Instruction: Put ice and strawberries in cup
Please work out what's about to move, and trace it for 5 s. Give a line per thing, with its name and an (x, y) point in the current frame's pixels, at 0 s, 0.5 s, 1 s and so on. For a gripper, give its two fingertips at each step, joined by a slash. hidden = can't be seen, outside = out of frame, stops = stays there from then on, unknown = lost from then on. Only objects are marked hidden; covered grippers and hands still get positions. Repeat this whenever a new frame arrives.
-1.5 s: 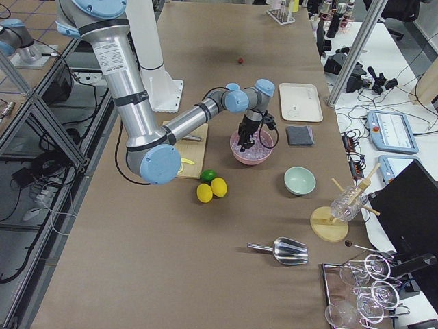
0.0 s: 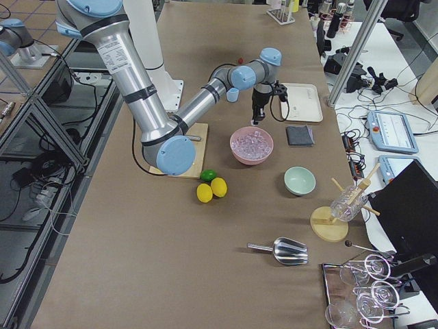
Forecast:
clear ice cube: (254, 123) (246, 108) (238, 94) (233, 84) hidden hidden hidden hidden hidden hidden hidden
robot's left gripper: outside/(264, 3) outside/(264, 3) outside/(264, 3) outside/(263, 4) outside/(263, 4) outside/(263, 4) outside/(264, 3) (269, 3)/(266, 8) (269, 20)/(265, 25) (264, 29)/(260, 35) (257, 38)/(252, 45)
robot's right gripper: (254, 119)/(255, 123) (247, 98)/(248, 102) (239, 85)/(239, 89) (233, 79)/(233, 83) (232, 82)/(232, 85) (231, 83)/(231, 87) (233, 76)/(231, 89) (245, 78)/(243, 92) (257, 89)/(256, 105) (264, 100)/(264, 117) (264, 102)/(264, 119)

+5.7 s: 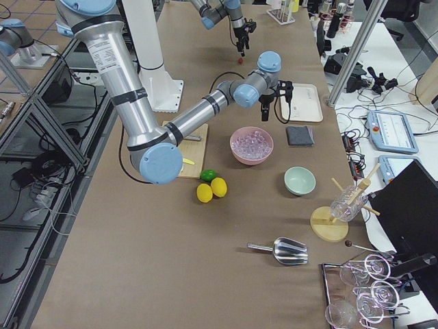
robot's left gripper: (247, 50)/(243, 56) (244, 54)/(240, 60) (242, 56)/(238, 63) (241, 60)/(239, 63) (242, 58)/(240, 60) (246, 51)/(245, 53) (248, 55)/(247, 56) (235, 71)/(234, 73) (231, 79)/(230, 81) (232, 82)/(231, 84) (232, 83)/(231, 85)

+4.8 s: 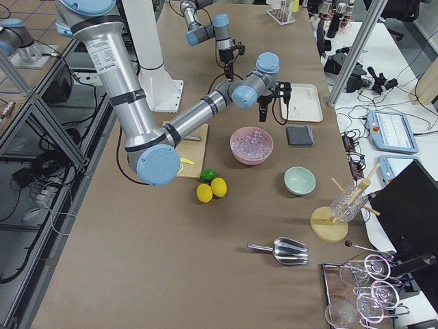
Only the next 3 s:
robot's left gripper: (232, 83)/(231, 85) (233, 80)/(231, 85) (256, 62)/(253, 68) (272, 34)/(267, 41) (273, 16)/(270, 24) outside/(263, 5) outside
robot's right gripper: (262, 104)/(262, 120) (262, 104)/(262, 120) (262, 104)/(262, 120) (262, 109)/(262, 126) (265, 155)/(270, 173) (264, 196)/(271, 218) (260, 209)/(266, 232)

